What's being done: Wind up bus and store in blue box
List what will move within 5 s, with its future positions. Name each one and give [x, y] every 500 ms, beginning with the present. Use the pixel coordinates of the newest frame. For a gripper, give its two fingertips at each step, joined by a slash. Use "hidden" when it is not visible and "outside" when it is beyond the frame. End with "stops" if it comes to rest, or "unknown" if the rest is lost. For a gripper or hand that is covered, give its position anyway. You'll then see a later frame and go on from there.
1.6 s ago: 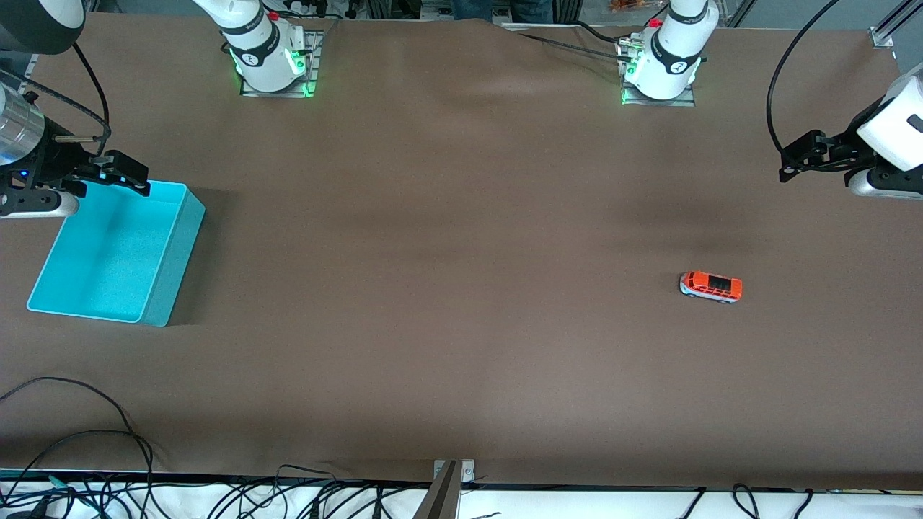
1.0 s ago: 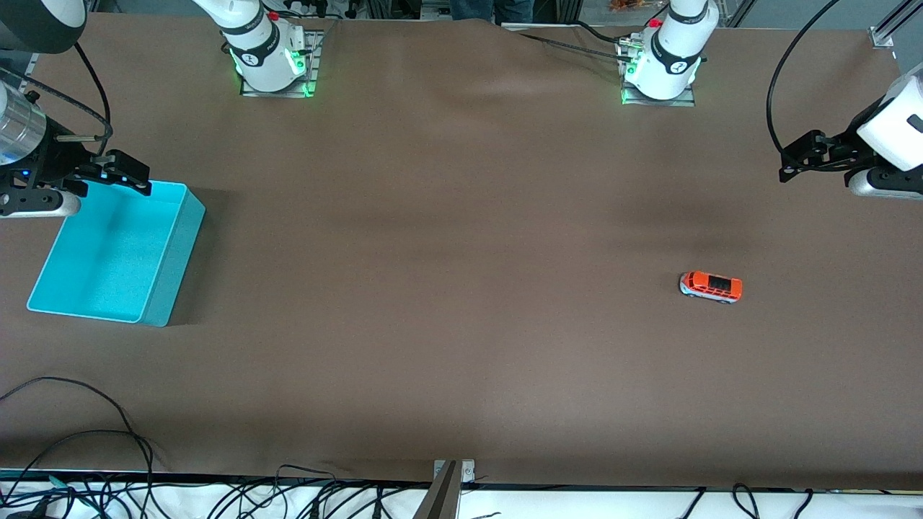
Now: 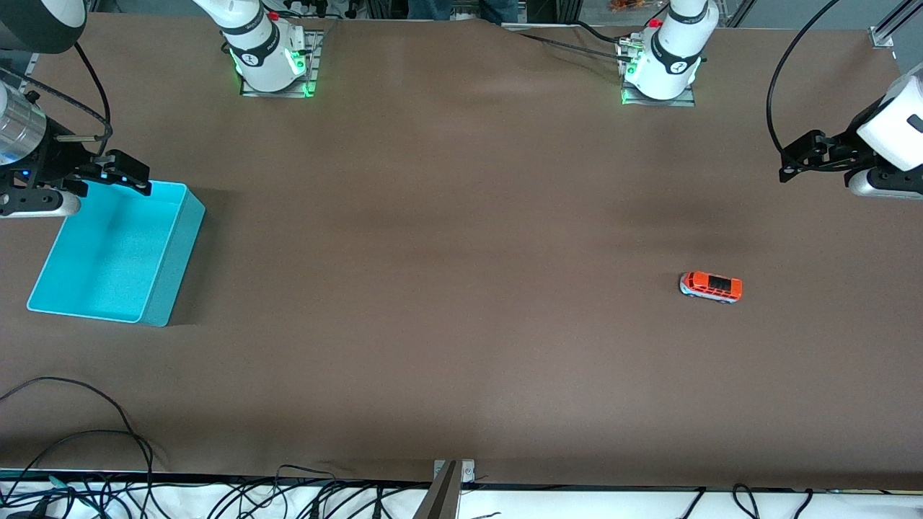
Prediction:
robot's left gripper: [784, 176]/[843, 180] [784, 176]/[843, 180] [784, 175]/[843, 180] [783, 174]/[843, 178] [780, 173]/[839, 178] [779, 173]/[839, 178] [781, 172]/[842, 177] [779, 170]/[839, 184] [786, 184]/[833, 219] [763, 222]/[792, 264] [734, 244]/[746, 286]

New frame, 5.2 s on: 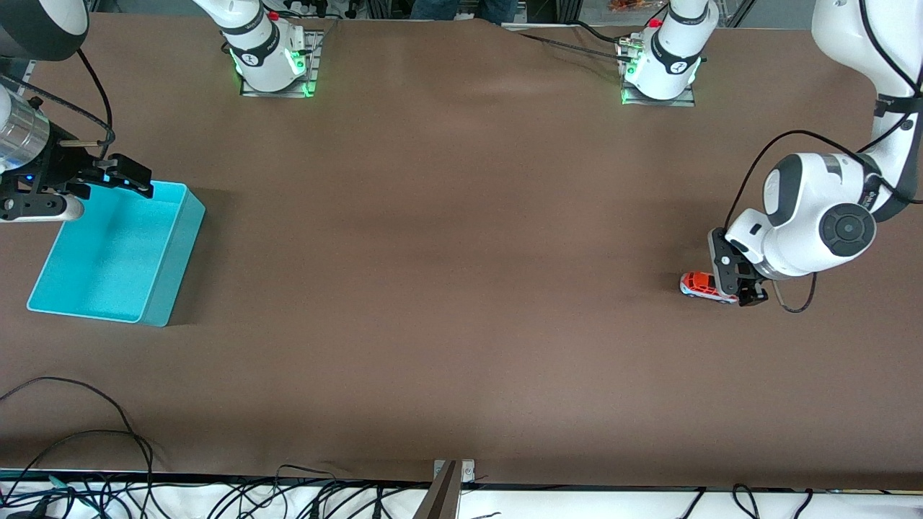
orange toy bus: [711, 287] [711, 287] [711, 287] [711, 287] [711, 287] [725, 284] [748, 280] [773, 275] [794, 271] [799, 269] [803, 268]
robot's left gripper: [726, 252]/[734, 292] [719, 260]/[718, 297] [711, 265]/[710, 300] [710, 275]/[709, 295] [709, 274]/[710, 295] [721, 273]/[724, 293] [754, 267]/[759, 287] [776, 263]/[780, 283] [795, 262]/[799, 282] [808, 261]/[812, 281] [809, 261]/[812, 281]

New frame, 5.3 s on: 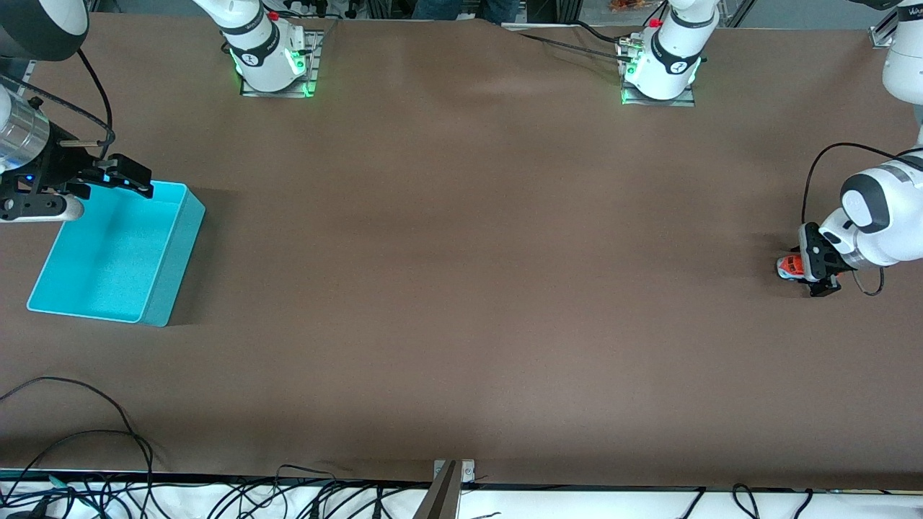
orange toy bus: [806, 267] [782, 267] [681, 264] [488, 259] [295, 254] [239, 256] [228, 257] stops
robot's left gripper: [796, 253]/[801, 283] [809, 250]/[814, 288] [805, 246]/[816, 287] [802, 243]/[820, 283] [797, 235]/[821, 274] [793, 237]/[821, 273] [786, 244]/[819, 276] [769, 247]/[806, 279] [751, 224]/[802, 251] [764, 180]/[828, 196] [759, 181]/[820, 193]
robot's right gripper: [91, 194]/[148, 192] [91, 194]/[148, 192] [91, 194]/[148, 192] [91, 194]/[148, 192] [91, 194]/[148, 192] [91, 194]/[148, 193] [91, 194]/[148, 193] [90, 193]/[146, 192] [104, 201]/[158, 200] [119, 211]/[171, 209] [164, 226]/[209, 226]

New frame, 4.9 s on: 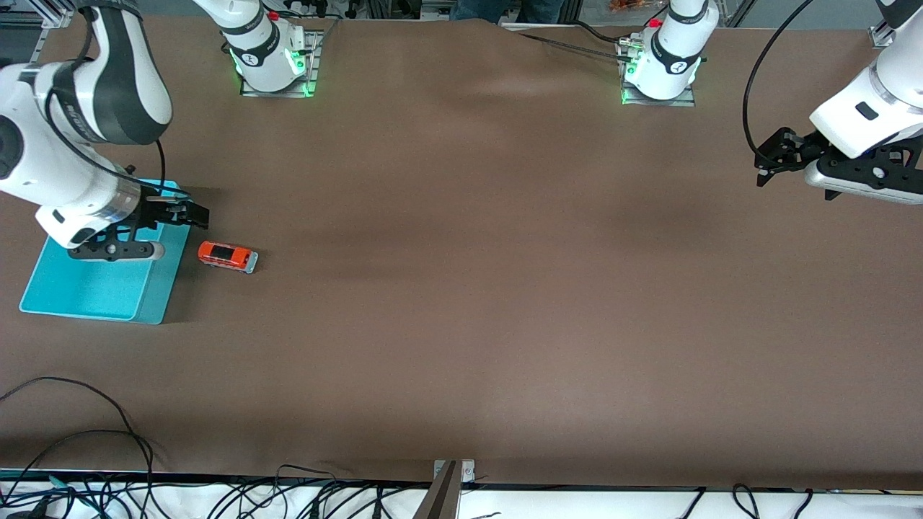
orange toy bus: [228, 257] [228, 257] [228, 257] [228, 257] [228, 257] [228, 258] [228, 259] [227, 260] [223, 263] [211, 254] [179, 236]
robot's left gripper: [762, 181]/[824, 194] [761, 182]/[821, 192] [755, 175]/[814, 180] [752, 173]/[811, 177] [752, 171]/[811, 175] [750, 169]/[808, 174] [743, 169]/[800, 174] [749, 158]/[806, 164] [752, 167]/[809, 172] stops
robot's right gripper: [157, 224]/[203, 224] [187, 228]/[229, 228] [204, 225]/[238, 239] [211, 233]/[229, 262] [219, 241]/[224, 274] [216, 240]/[218, 273] [220, 241]/[222, 274] [224, 246]/[226, 273] [223, 254]/[225, 273] [201, 248]/[211, 266] [167, 236]/[188, 246]

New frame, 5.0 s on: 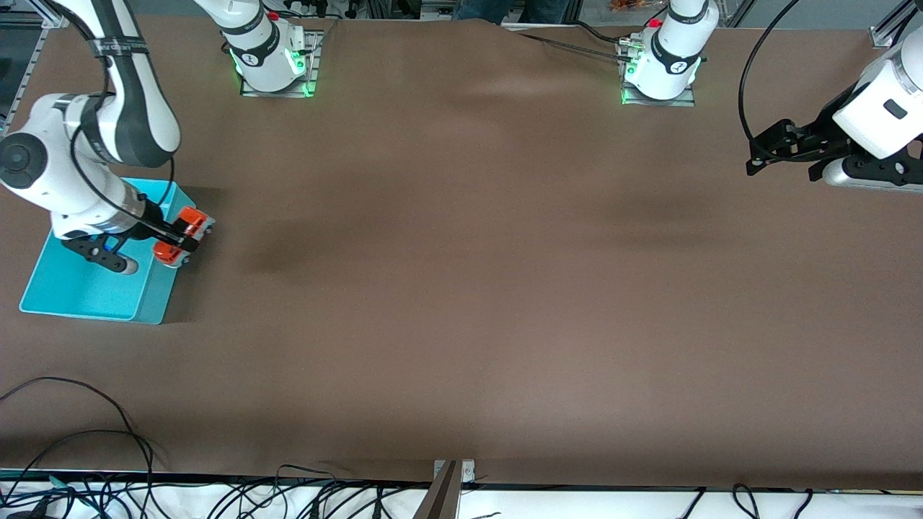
orange toy bus: [183, 236] [112, 227] stops
robot's right gripper: [172, 236]/[193, 246] [96, 228]/[122, 234] [104, 232]/[129, 234] [108, 233]/[132, 235] [100, 230]/[124, 232] [98, 236]/[139, 243] [82, 224]/[129, 231] [95, 214]/[142, 222] [83, 167]/[130, 174] [95, 160]/[144, 165] [100, 165]/[152, 170]

